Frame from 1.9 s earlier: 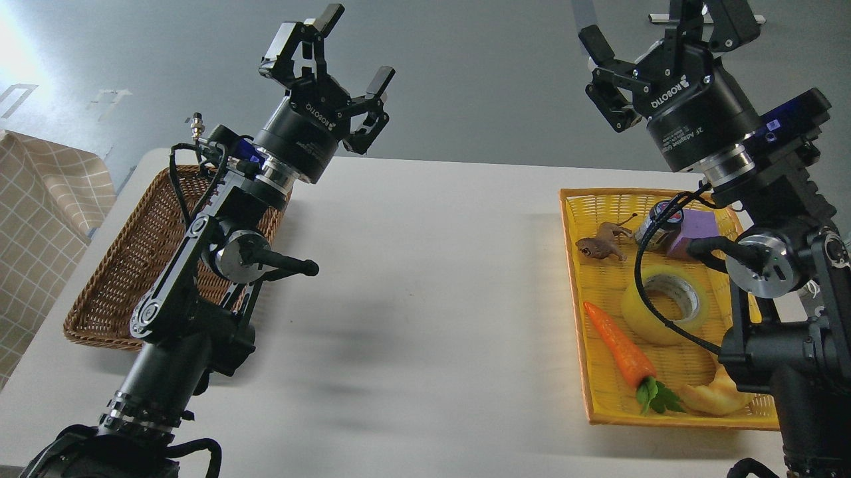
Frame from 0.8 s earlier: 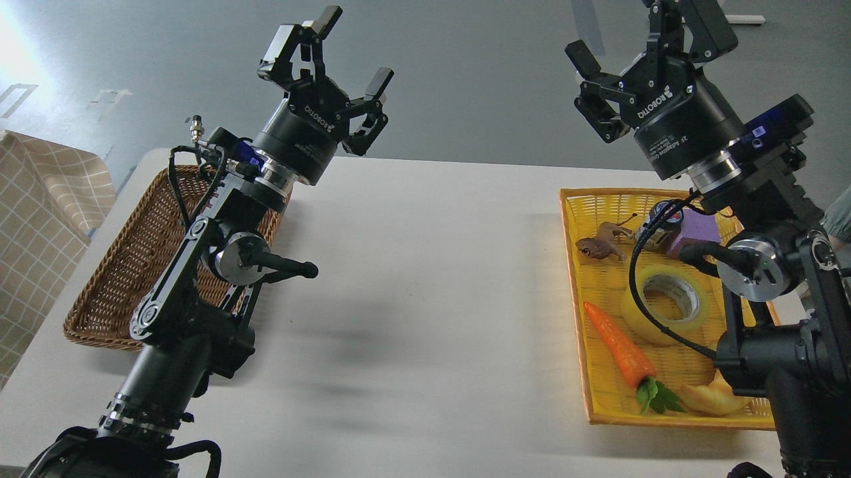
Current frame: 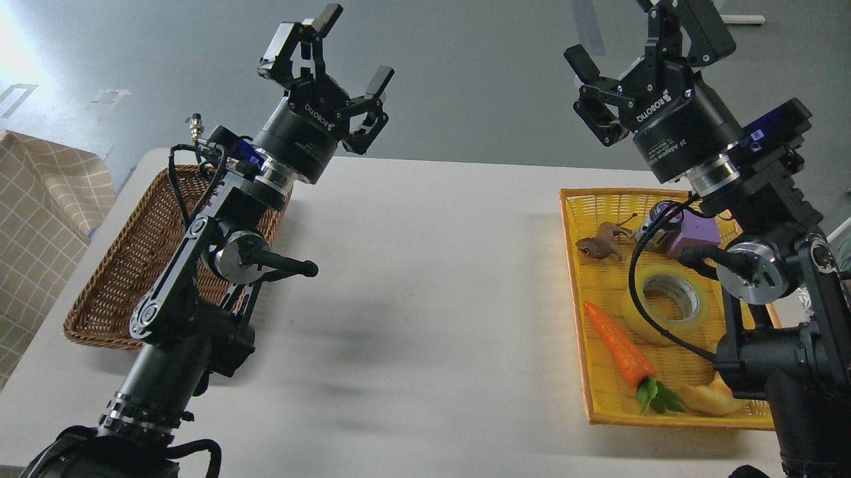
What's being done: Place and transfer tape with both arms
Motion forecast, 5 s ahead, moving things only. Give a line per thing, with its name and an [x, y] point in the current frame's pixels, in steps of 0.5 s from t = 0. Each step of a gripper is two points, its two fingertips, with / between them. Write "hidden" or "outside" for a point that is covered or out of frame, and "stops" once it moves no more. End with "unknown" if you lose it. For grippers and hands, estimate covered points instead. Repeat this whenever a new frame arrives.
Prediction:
robot's left gripper: [335, 8]/[384, 65] [334, 8]/[384, 65] [335, 10]/[384, 66] [335, 10]/[384, 66] [335, 14]/[384, 70] [332, 24]/[380, 79] [332, 30]/[379, 85] [332, 32]/[378, 86] [330, 45]/[376, 97] [328, 49]/[374, 101] [329, 53]/[374, 105]
robot's right gripper: outside/[574, 43] outside/[574, 44] outside/[574, 55] outside/[560, 60] outside/[560, 66] [625, 34]/[624, 82] [686, 119]/[713, 144] [785, 116]/[818, 136] [735, 220]/[790, 222] [677, 252]/[722, 253] [689, 264]/[739, 269]

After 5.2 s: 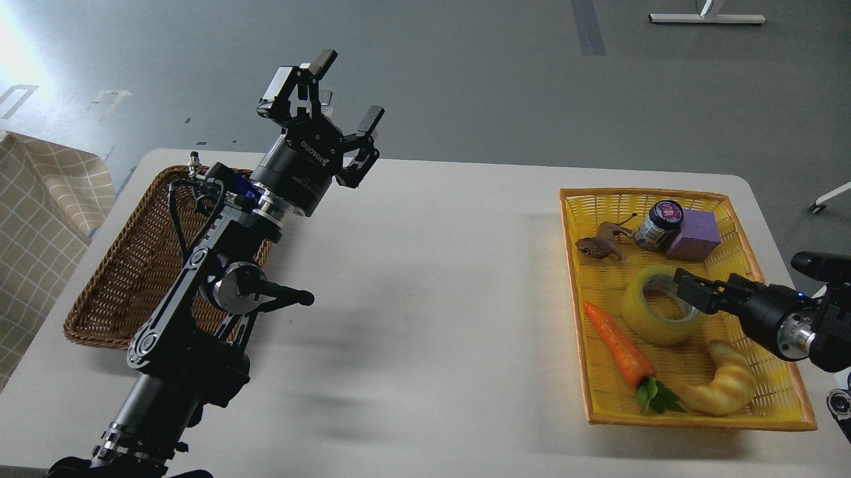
yellow tape roll: [664, 304] [664, 304] [664, 304] [664, 304] [664, 304] [665, 301] [672, 279] [624, 177] [460, 192] [425, 247] [431, 269]
robot's left gripper: [330, 54]/[375, 105] [327, 56]/[372, 107] [325, 62]/[371, 112] [324, 64]/[369, 114] [318, 62]/[364, 112] [319, 63]/[366, 113] [318, 66]/[364, 115] [318, 64]/[364, 113] [315, 62]/[362, 111] [304, 58]/[353, 108] [303, 54]/[352, 104]
robot's right gripper: [678, 272]/[727, 277] [676, 287]/[724, 293] [683, 282]/[726, 289] [663, 291]/[697, 294] [677, 295]/[698, 297] [685, 298]/[692, 298] [707, 265]/[714, 265] [643, 157]/[650, 156] [474, 175]/[480, 173] [440, 231]/[444, 229] [446, 253]/[450, 251]

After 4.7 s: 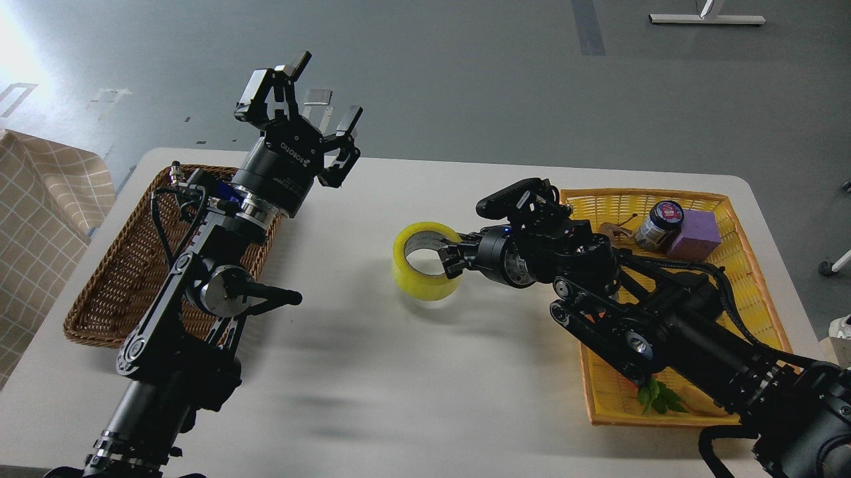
yellow tape roll: [429, 262] [432, 276] stops
robot's left gripper: [304, 55]/[352, 105] [301, 56]/[350, 105] [290, 55]/[340, 104] [284, 55]/[334, 104] [287, 51]/[336, 100] [264, 34]/[321, 80] [283, 9]/[317, 59] [432, 139]/[394, 146] [434, 198]/[392, 194] [403, 224]/[359, 222] [436, 242]/[391, 235]
robot's right gripper: [445, 245]/[449, 243] [441, 260]/[457, 252] [432, 268]/[473, 249] [417, 140]/[465, 141] outside/[574, 53] outside/[651, 49] outside/[647, 55] outside/[648, 46] outside/[639, 27] outside/[640, 11] outside/[646, 18]

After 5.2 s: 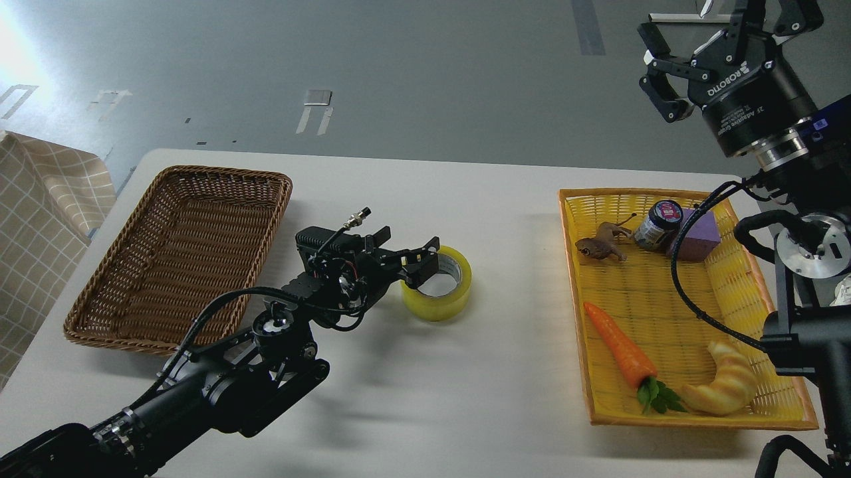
yellow tape roll: [436, 281] [436, 281] [436, 281] [436, 281] [436, 281] [436, 281] [431, 284] [423, 279] [429, 266] [378, 211] [314, 149]
robot's left gripper: [437, 242]/[392, 232] [439, 255]/[395, 243] [436, 261]/[391, 249] [439, 265]/[396, 251] [434, 267]/[391, 252] [436, 266]/[402, 254] [419, 264]/[396, 254] [411, 261]/[401, 256] [414, 243]/[413, 242] [391, 191]/[391, 190] [301, 120]/[300, 120]
robot's right gripper: outside/[649, 19] outside/[650, 20] outside/[656, 28] outside/[656, 35] outside/[656, 47] outside/[659, 49] outside/[668, 57] [741, 2]/[670, 66] stops

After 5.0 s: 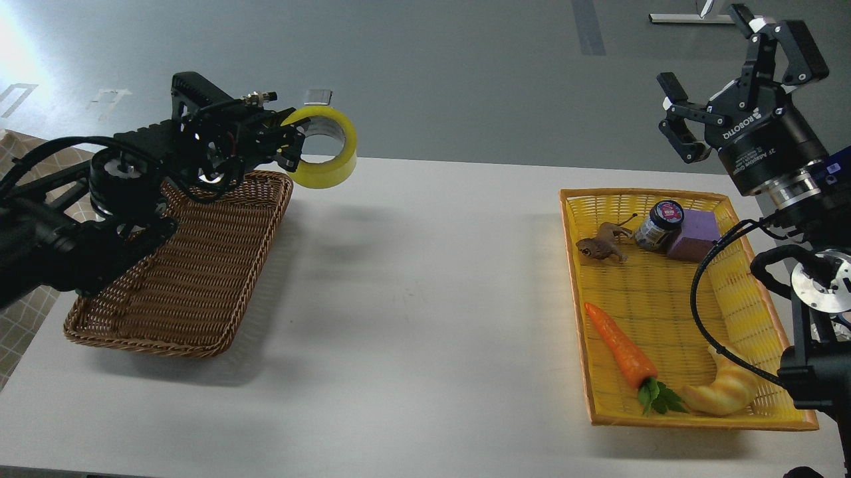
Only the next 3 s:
yellow tape roll: [318, 147] [225, 182] [195, 219] [187, 243] stops
robot's left gripper: [306, 121]/[305, 121] [201, 155]/[199, 154] [172, 198]/[166, 196] [174, 225]/[135, 215] [185, 183]/[137, 181] [236, 70]/[224, 106] [308, 13]/[329, 65]
robot's right gripper: [738, 5]/[669, 69] [730, 13]/[663, 75] [725, 13]/[659, 76] [725, 15]/[659, 78] [724, 14]/[659, 77] [703, 16]/[644, 80] outside/[631, 47]

